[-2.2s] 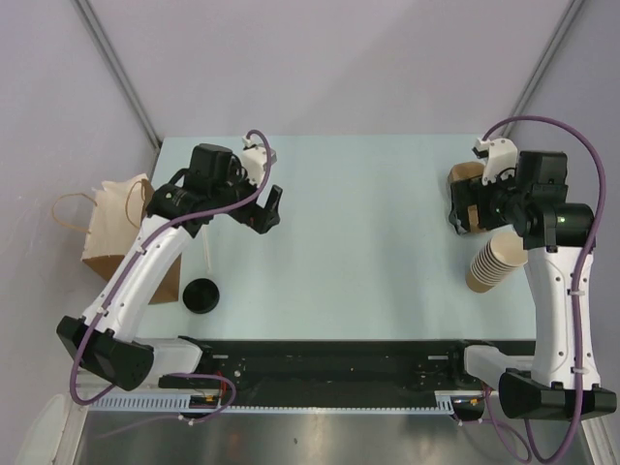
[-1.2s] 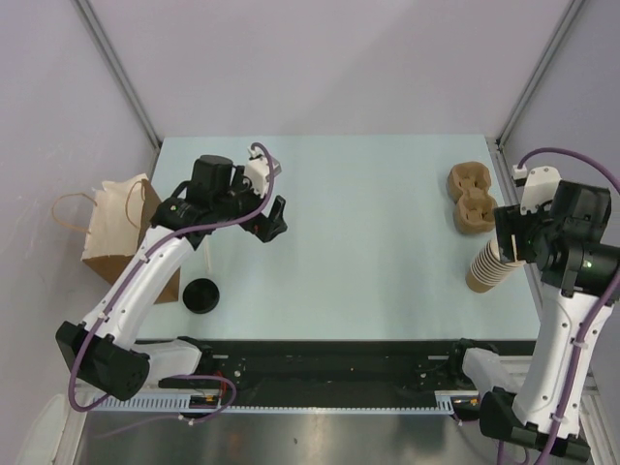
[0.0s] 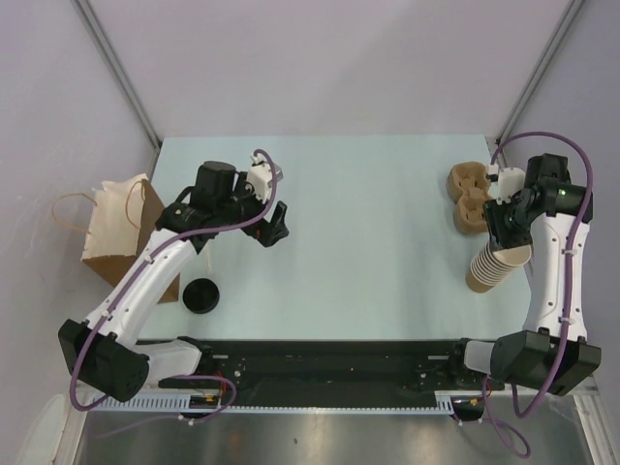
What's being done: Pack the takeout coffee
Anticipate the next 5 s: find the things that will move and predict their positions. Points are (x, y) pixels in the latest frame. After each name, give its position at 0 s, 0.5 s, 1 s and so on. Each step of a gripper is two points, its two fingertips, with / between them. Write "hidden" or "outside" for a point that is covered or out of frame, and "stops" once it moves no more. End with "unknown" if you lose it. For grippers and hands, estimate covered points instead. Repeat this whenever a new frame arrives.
brown paper cup: (506, 256) (507, 255) (506, 255) (507, 251) (510, 248) hidden hidden hidden hidden hidden (321, 249)
robot's left gripper: (264, 211)/(288, 232) (264, 212)/(288, 232) (264, 212)/(288, 232) (265, 212)/(288, 232) (266, 212)/(290, 232) (266, 210)/(289, 230) (213, 191)/(242, 203) (202, 225)/(230, 231) (206, 227)/(233, 232) (206, 228)/(233, 233) (200, 247)/(225, 257)
robot's right gripper: (493, 248)/(506, 246) (494, 248)/(501, 247) (496, 247)/(496, 247) (499, 248)/(499, 248) (507, 223)/(507, 223) (505, 193)/(505, 193) (381, 200)/(381, 200) (336, 244)/(336, 244) (323, 253)/(323, 253) (315, 266)/(318, 256) (310, 241)/(324, 214)

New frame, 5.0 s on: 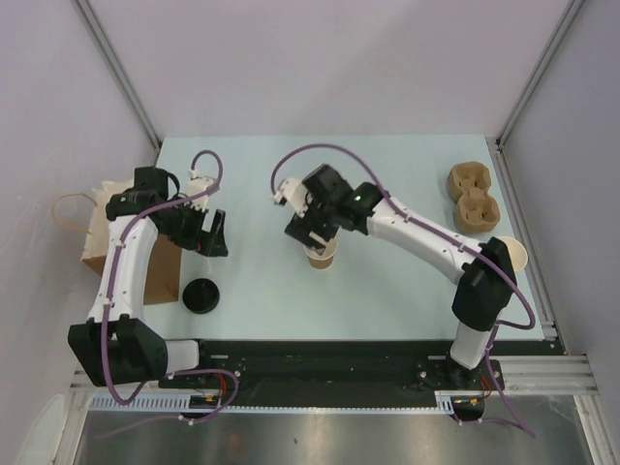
black plastic lid: (201, 295) (201, 295) (201, 295) (201, 295) (201, 295) (201, 295) (201, 293) (199, 291) (199, 287) (200, 259) (209, 228)
robot's left gripper: (201, 243)/(227, 253) (206, 298)/(215, 305) (208, 295)/(218, 302) (210, 296)/(218, 302) (211, 297)/(218, 302) (213, 299)/(217, 302) (213, 302)/(214, 302) (210, 300)/(210, 300) (211, 298)/(211, 298) (213, 266)/(213, 266) (223, 235)/(223, 235)
robot's right gripper: (309, 246)/(323, 219) (318, 228)/(336, 204) (322, 226)/(340, 203) (323, 225)/(342, 202) (324, 224)/(343, 202) (324, 224)/(343, 202) (324, 224)/(343, 202) (324, 224)/(343, 203) (323, 225)/(342, 204) (324, 225)/(343, 203) (329, 221)/(348, 200)

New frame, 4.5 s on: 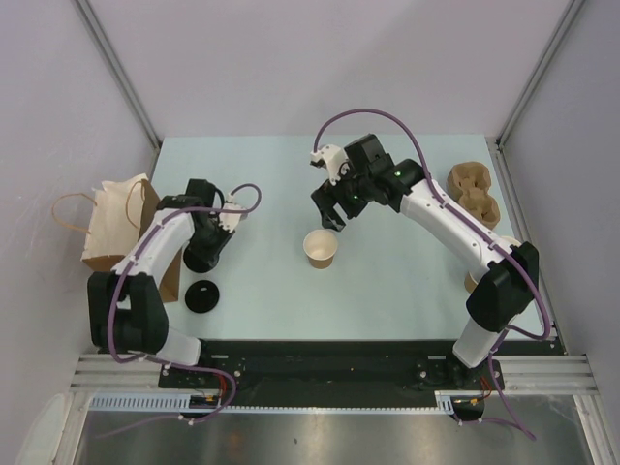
black plastic lid: (201, 257) (210, 225) (214, 196) (213, 187) stops
black plastic lid: (201, 296) (201, 296) (201, 296) (201, 296) (201, 296) (201, 296) (201, 296) (200, 296) (205, 284) (238, 248) (277, 215)
robot's left gripper: (214, 265)/(214, 265) (223, 231)/(223, 231) (226, 203)/(226, 203) (226, 193)/(226, 193) (217, 191)/(233, 200) (190, 200)/(212, 214) (198, 291)/(214, 303) (207, 297)/(215, 306) (210, 308)/(211, 308) (245, 258)/(245, 258) (282, 224)/(282, 224)
robot's right gripper: (324, 224)/(343, 203) (329, 221)/(348, 200) (331, 221)/(351, 202) (334, 222)/(354, 203) (335, 221)/(355, 202) (336, 220)/(356, 201) (338, 221)/(358, 201) (339, 222)/(359, 202) (339, 222)/(359, 202) (357, 201)/(375, 185) (346, 197)/(355, 193)

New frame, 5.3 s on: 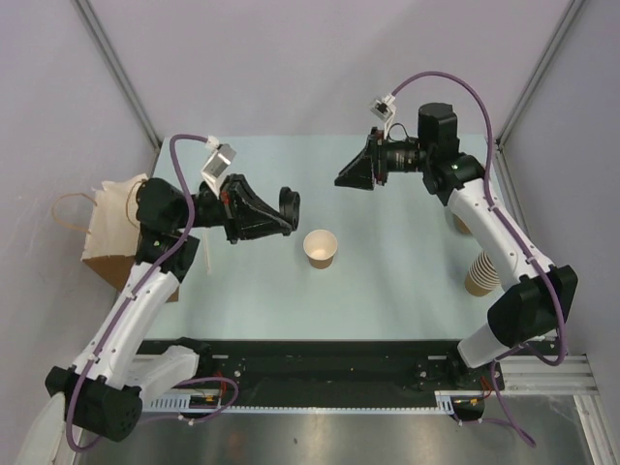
black plastic lid: (289, 208) (304, 212) (308, 207) (310, 207) (309, 209) (312, 204) (323, 203) (321, 237) (317, 246) (320, 243) (321, 240)
robot's left gripper: (292, 225)/(292, 225) (303, 224)/(303, 224) (308, 217)/(308, 217) (309, 216)/(309, 216) (310, 217)/(310, 217) (314, 213)/(307, 222) (262, 183)/(279, 189) (258, 216)/(280, 213) (285, 245)/(295, 241) (299, 245)/(307, 243) (299, 246)/(309, 243)
robot's right gripper: (335, 181)/(339, 175) (315, 187)/(316, 174) (328, 192)/(328, 178) (323, 198)/(321, 184) (315, 199)/(314, 192) (320, 192)/(320, 192) (333, 189)/(333, 189) (333, 229)/(333, 229) (328, 235)/(328, 235) (331, 231)/(331, 231) (331, 230)/(331, 230)

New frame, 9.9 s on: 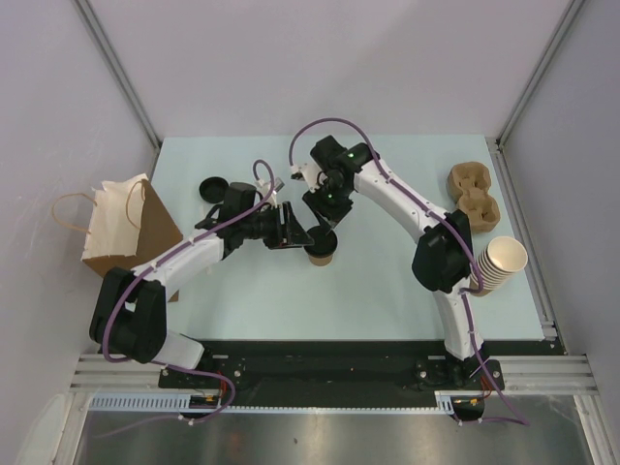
robot's left gripper: (302, 245)/(313, 242) (314, 236)/(316, 236) (321, 240)/(321, 240) (323, 244)/(323, 244) (322, 244)/(322, 244) (321, 245)/(321, 245) (321, 245)/(321, 245) (321, 248)/(321, 248) (321, 246)/(321, 246) stops
robot's right gripper: (326, 232)/(332, 227) (344, 198)/(348, 197) (319, 224)/(319, 224) (321, 236)/(321, 236) (320, 238)/(320, 238) (321, 239)/(321, 239) (321, 240)/(321, 240) (321, 240)/(321, 240) (321, 240)/(321, 240) (320, 240)/(320, 240) (315, 234)/(316, 234)

